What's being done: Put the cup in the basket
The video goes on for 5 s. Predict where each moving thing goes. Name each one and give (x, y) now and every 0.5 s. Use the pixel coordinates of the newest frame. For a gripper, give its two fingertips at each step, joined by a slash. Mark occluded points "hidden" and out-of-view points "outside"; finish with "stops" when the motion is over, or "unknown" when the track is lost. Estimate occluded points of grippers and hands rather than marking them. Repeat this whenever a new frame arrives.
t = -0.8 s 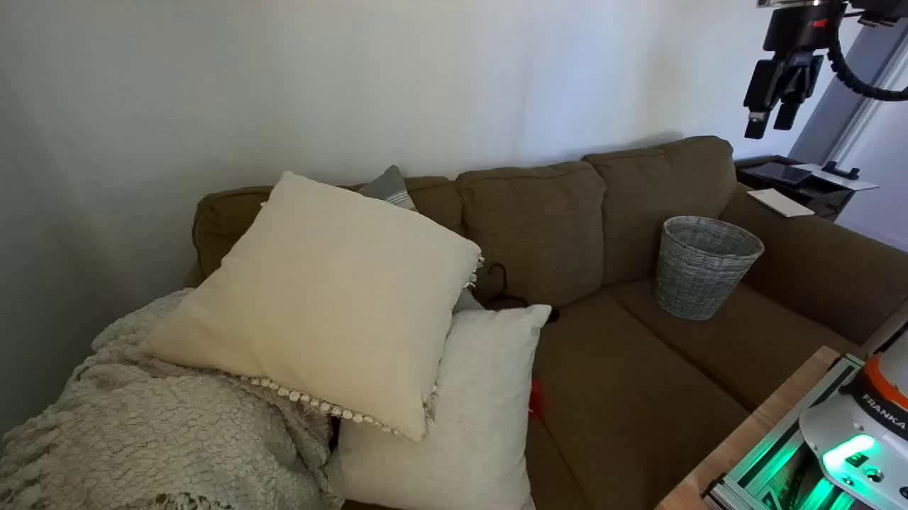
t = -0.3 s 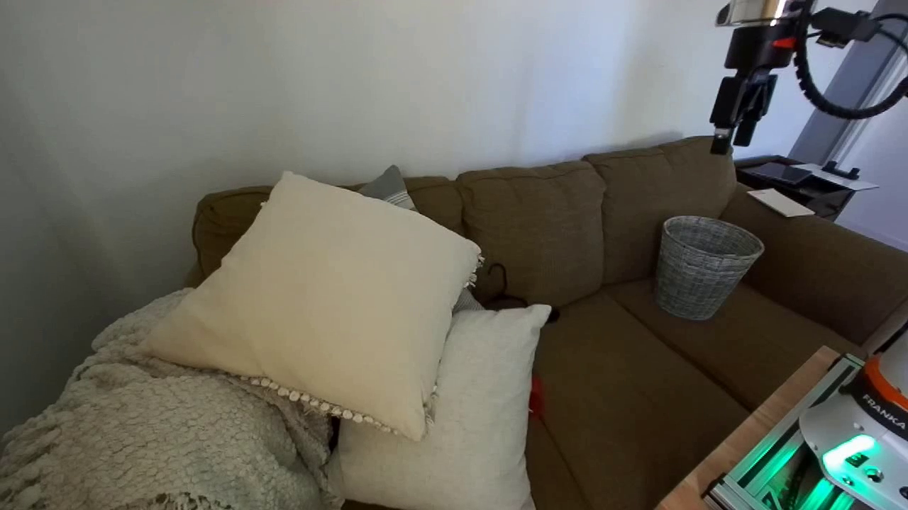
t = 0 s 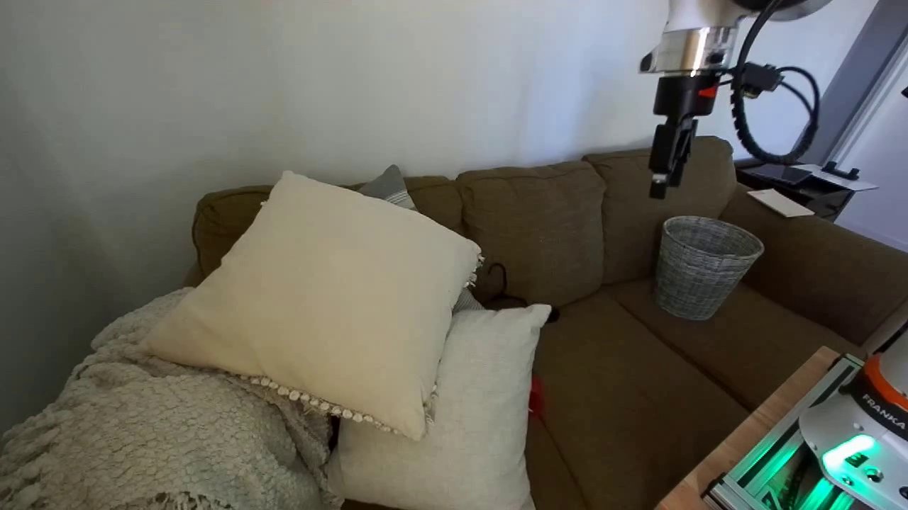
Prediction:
gripper: (673, 185)/(660, 196) (615, 269)/(601, 290) (635, 328)/(616, 348) (613, 326)/(595, 349) (579, 340)/(565, 367) (585, 389)/(575, 417) (591, 385)/(576, 414) (582, 375)/(564, 405) (559, 369)/(542, 398) (548, 369)/(531, 398) (549, 376)/(531, 405)

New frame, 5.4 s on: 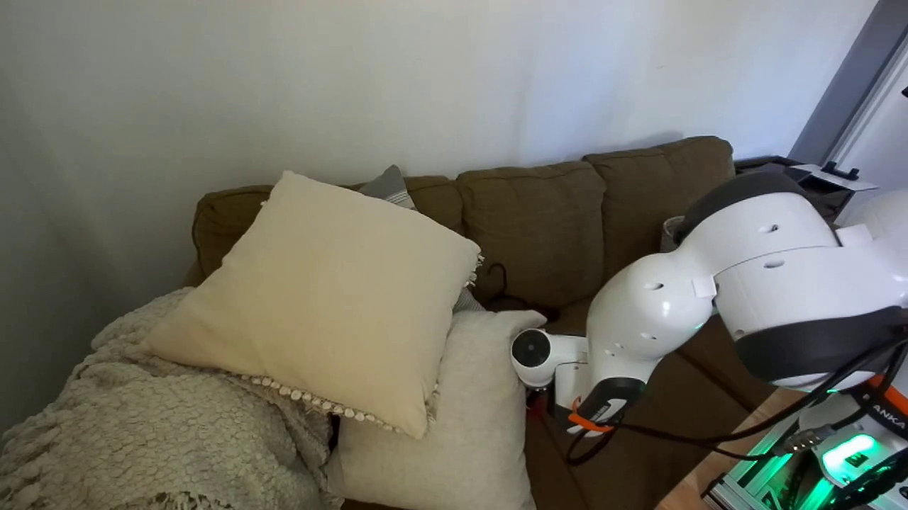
red cup: (529, 397) (532, 385) hidden hidden (640, 374) (696, 332) (725, 285) (736, 266) (752, 250) (772, 233) (743, 195)
gripper: (551, 372)/(532, 399) (568, 367)/(556, 383) (565, 368)/(562, 371) (635, 359)/(633, 360) (646, 356)/(644, 357) (705, 317)/(703, 318) (737, 284)/(734, 284) (735, 282)/(733, 282) (771, 251)/(768, 251) (793, 237)/(791, 236) (750, 203)/(748, 202)

